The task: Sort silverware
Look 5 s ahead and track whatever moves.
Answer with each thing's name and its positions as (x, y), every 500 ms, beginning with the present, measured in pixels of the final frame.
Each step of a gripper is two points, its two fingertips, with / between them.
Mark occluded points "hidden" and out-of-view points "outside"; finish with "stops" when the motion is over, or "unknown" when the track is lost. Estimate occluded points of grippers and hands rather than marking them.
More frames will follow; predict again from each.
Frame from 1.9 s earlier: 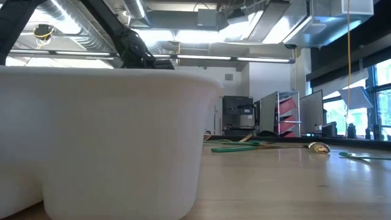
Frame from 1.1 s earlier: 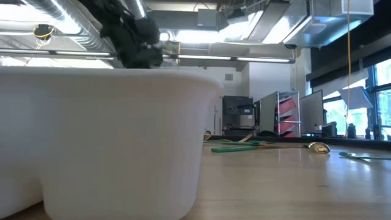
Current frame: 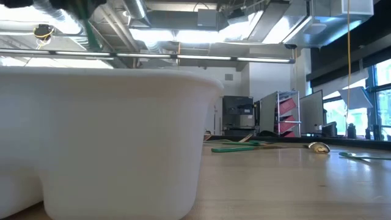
gold fork with green handle: (82, 15) (44, 64) hidden hidden hidden hidden hidden hidden hidden hidden hidden
left gripper: (78, 20)/(86, 20) (60, 76)/(67, 76) (56, 83)/(72, 83) (52, 89)/(76, 89) (51, 90)/(80, 89) (64, 64)/(84, 63) (77, 39)/(88, 37) (85, 24)/(90, 21) stops
right gripper: outside outside outside outside outside outside outside (177, 124)/(191, 126) (177, 136)/(191, 137) (178, 141)/(192, 142) (178, 141)/(192, 142)

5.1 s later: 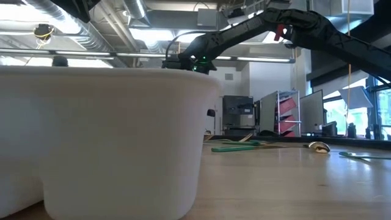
gold fork with green handle: (197, 141) (197, 141) (197, 141) (197, 141) (197, 141) (197, 134) (199, 107) (187, 72) (145, 57) (61, 64) hidden
left gripper: (85, 23)/(90, 20) (85, 23)/(90, 21) (85, 23)/(90, 21) (86, 24)/(90, 21) (86, 23)/(90, 21) (86, 23)/(90, 21) (78, 32)/(83, 29) (76, 51)/(80, 49) (84, 61)/(88, 59) (82, 62)/(86, 61) (79, 62)/(84, 61)
right gripper: (178, 141)/(192, 142) (179, 142)/(192, 143) (180, 142)/(191, 143) (181, 142)/(189, 143) (183, 142)/(188, 143) (185, 137)/(189, 138) (184, 113)/(189, 114) (166, 86)/(172, 87) (135, 86)/(143, 87) (81, 104)/(90, 106) (91, 131)/(101, 134)

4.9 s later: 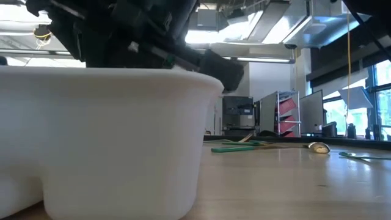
left gripper: (79, 62)/(84, 61) (79, 62)/(84, 61) (78, 62)/(83, 61) (76, 62)/(82, 62) (74, 61)/(80, 62) (80, 98)/(92, 98) (86, 127)/(105, 127) (89, 136)/(108, 136) (90, 142)/(108, 142) stops
right gripper: (92, 131)/(101, 133) (87, 131)/(104, 135) (82, 131)/(107, 137) (34, 114)/(74, 127) (13, 46)/(37, 64) outside outside outside outside outside outside

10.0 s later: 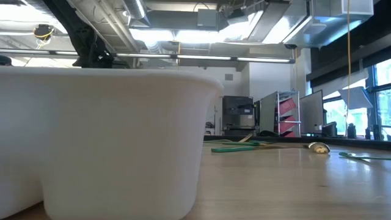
left gripper: (96, 143)/(108, 143) (96, 143)/(108, 143) (93, 142)/(108, 142) (93, 143)/(108, 143) (94, 143)/(108, 143) (95, 143)/(107, 143) (97, 144)/(106, 144) (100, 143)/(107, 143) (104, 143)/(110, 143) (105, 140)/(111, 140) (128, 119)/(134, 119)
right gripper: outside outside outside outside (261, 27)/(264, 28) (258, 62)/(261, 64) (262, 71)/(265, 73) stops

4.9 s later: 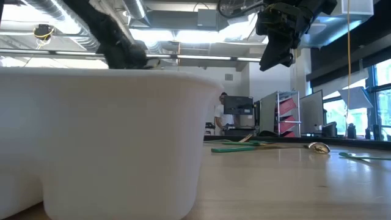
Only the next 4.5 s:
gold fork with green handle: hidden (159, 86) (137, 38) hidden hidden hidden hidden hidden hidden hidden
left gripper: (123, 125)/(129, 125) (145, 93)/(152, 92) (124, 54)/(130, 51) (57, 77)/(65, 77) (15, 111)/(24, 111) (11, 141)/(28, 141) (8, 109)/(38, 109) (50, 59)/(73, 62) (61, 61)/(76, 64) (65, 63)/(77, 67)
right gripper: (260, 70)/(263, 71) (272, 76)/(276, 78) (284, 80)/(288, 82) (284, 80)/(288, 82) (283, 80)/(288, 82) (280, 78)/(283, 80) (273, 82)/(276, 84) (253, 98)/(256, 100) (250, 123)/(256, 127) (248, 138)/(255, 141)

